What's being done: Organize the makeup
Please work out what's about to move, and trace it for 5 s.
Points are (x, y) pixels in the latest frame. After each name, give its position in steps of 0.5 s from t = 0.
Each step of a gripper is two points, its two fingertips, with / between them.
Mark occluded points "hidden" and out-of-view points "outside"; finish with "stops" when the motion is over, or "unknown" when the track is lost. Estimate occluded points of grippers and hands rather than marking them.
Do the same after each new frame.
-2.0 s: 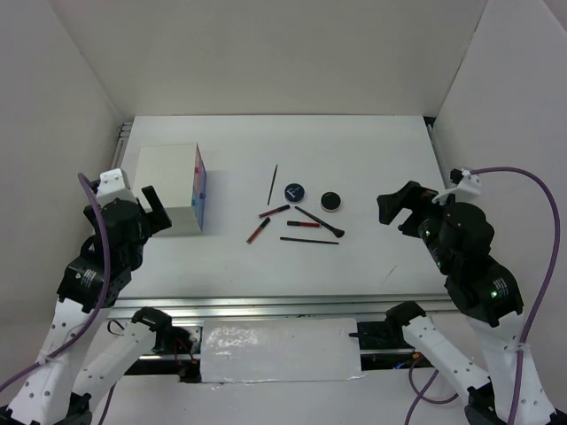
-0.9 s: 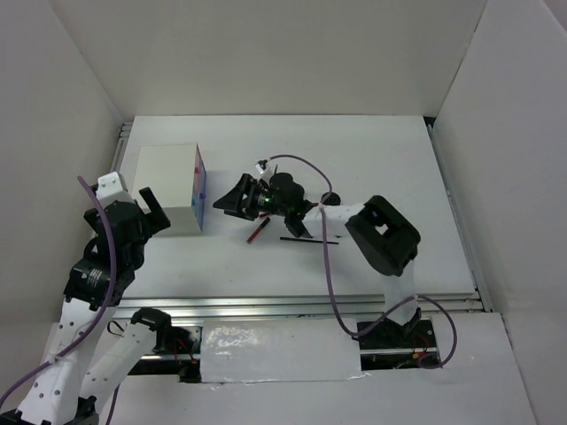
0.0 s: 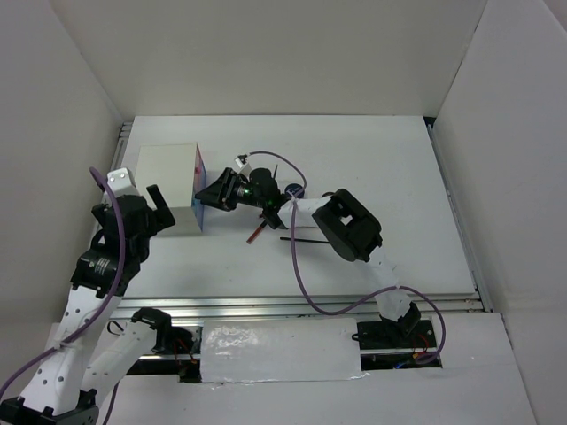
light blue drawer: (195, 203) (192, 205) (192, 205) (202, 205) (210, 205) stops
robot's left gripper: (129, 218)/(164, 205) (130, 218)/(165, 205) (132, 217)/(166, 204) (132, 217)/(167, 204) (132, 217)/(167, 204) (133, 217)/(168, 205) (136, 216)/(171, 205) (140, 214)/(174, 204) stops
robot's right gripper: (197, 196)/(202, 201) (193, 203)/(196, 206) (194, 204)/(196, 206) (217, 205)/(218, 207) (233, 204)/(235, 208) (251, 198)/(260, 206) (280, 212)/(304, 211) (297, 224)/(311, 210) (298, 229)/(306, 218) (297, 228)/(303, 220) (298, 226)/(300, 223)

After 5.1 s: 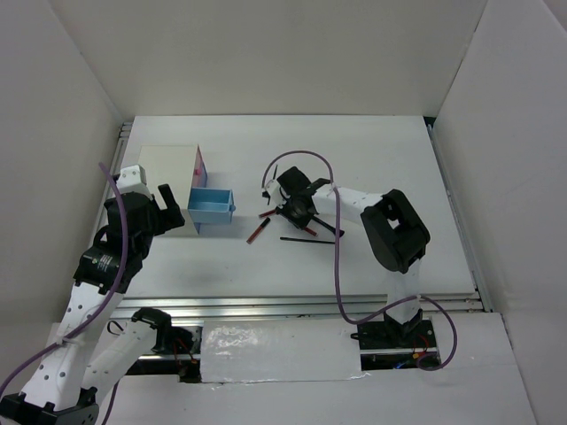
red lip gloss tube: (303, 227) (262, 201) (219, 185) (202, 192) (208, 203) stops
orange-red lip gloss tube: (259, 230) (259, 230) (259, 230) (259, 230) (259, 230) (259, 230) (259, 230) (259, 230) (259, 231) (260, 233) (265, 240)
robot's right gripper: (298, 226)/(300, 223) (277, 191)/(280, 187) (206, 181)/(208, 177) (196, 192)/(198, 186) (203, 195)/(213, 177) (258, 185)/(280, 181) (272, 181)/(287, 193) (281, 202)/(290, 214) (286, 205)/(292, 214) stops

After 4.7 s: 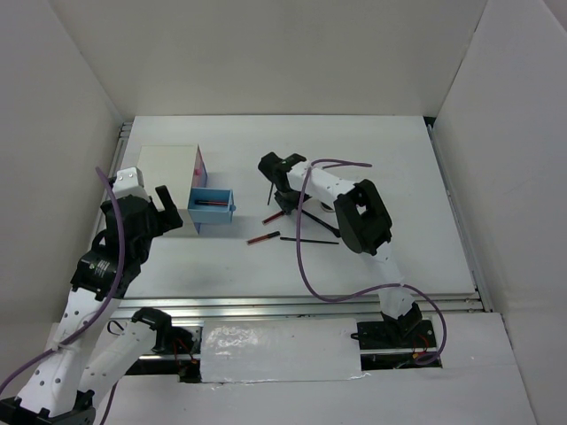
dark red lip gloss tube: (276, 215) (274, 209) (264, 186) (242, 178) (221, 181) (211, 189) hidden hidden hidden hidden hidden
robot's left gripper: (140, 215)/(175, 205) (140, 215)/(175, 205) (140, 215)/(175, 205) (139, 215)/(174, 205) (126, 222)/(160, 207) (117, 226)/(151, 208) (117, 226)/(151, 209) (118, 227)/(152, 209) (118, 227)/(152, 209) (117, 227)/(151, 209) (125, 223)/(159, 208)
robot's right gripper: (288, 209)/(290, 212) (286, 207)/(288, 210) (279, 173)/(282, 176) (245, 165)/(249, 168) (231, 172)/(234, 176) (224, 175)/(227, 178) (220, 178)/(223, 182) (222, 179)/(225, 182) (215, 180)/(218, 183) (210, 177)/(218, 184) (247, 174)/(271, 192)

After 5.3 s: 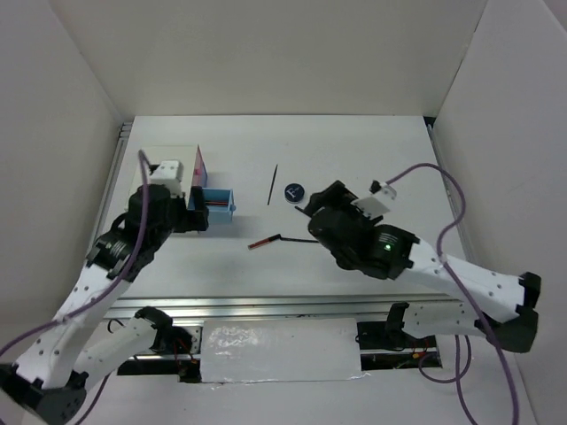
orange-red lip gloss tube: (265, 241) (265, 241) (265, 241) (265, 241) (264, 243) (259, 243) (271, 198) hidden hidden (216, 184) (214, 196)
robot's left gripper: (175, 208)/(209, 209) (262, 213)/(286, 231) (266, 227)/(285, 244) (264, 234)/(280, 247) (268, 236)/(277, 242) (262, 234)/(267, 237) (284, 186)/(288, 191) (248, 181)/(250, 188) (231, 166)/(233, 173) (229, 179)/(231, 185) (222, 184)/(224, 190)
robot's right gripper: (314, 193)/(341, 213) (346, 233)/(369, 246) (353, 244)/(375, 253) (350, 247)/(373, 254) (346, 246)/(370, 253) (346, 246)/(370, 253) (348, 246)/(371, 253) (345, 247)/(368, 253) (339, 249)/(363, 254) (333, 247)/(358, 251) (330, 247)/(356, 251)

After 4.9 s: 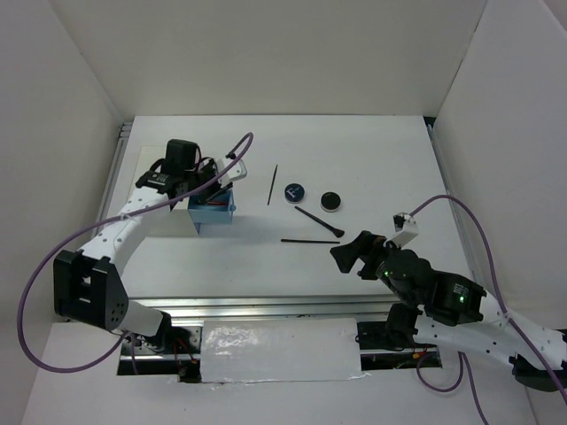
light blue drawer: (211, 205) (211, 205) (211, 205) (211, 205) (209, 205) (206, 205) (197, 205) stops
orange-red lip gloss tube: (218, 193) (204, 206) (203, 207) (203, 207) (203, 207) (199, 207) (193, 206) hidden hidden hidden hidden
robot's left gripper: (224, 186)/(227, 192) (218, 177)/(223, 187) (196, 142)/(223, 166) (152, 207)/(186, 201) (130, 224)/(164, 212) stops
robot's right gripper: (331, 247)/(357, 251) (329, 247)/(355, 251) (310, 244)/(337, 246) (248, 209)/(248, 209) (237, 201)/(237, 201) (227, 200)/(227, 200) (206, 198)/(206, 198) (193, 196)/(193, 196) (201, 201)/(202, 201) (212, 172)/(222, 178) (200, 173)/(207, 179)

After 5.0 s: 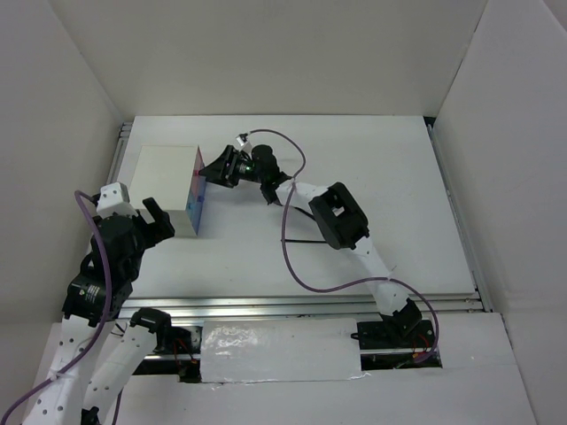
pink drawer: (198, 169) (198, 169) (198, 169) (200, 173) (213, 174) stops
robot's left gripper: (133, 224)/(167, 212) (134, 223)/(168, 212) (135, 223)/(169, 212) (135, 222)/(169, 211) (135, 222)/(169, 211) (141, 220)/(175, 211) (200, 205)/(229, 204) (260, 174)/(288, 178) (286, 177)/(312, 185) (283, 187)/(307, 195) (287, 186)/(307, 192)
robot's right gripper: (200, 173)/(207, 179) (197, 170)/(201, 174) (196, 173)/(199, 176) (202, 175)/(204, 177) (231, 175)/(233, 178) (251, 171)/(258, 179) (299, 167)/(318, 174) (332, 212)/(354, 215) (338, 235)/(360, 235) stops

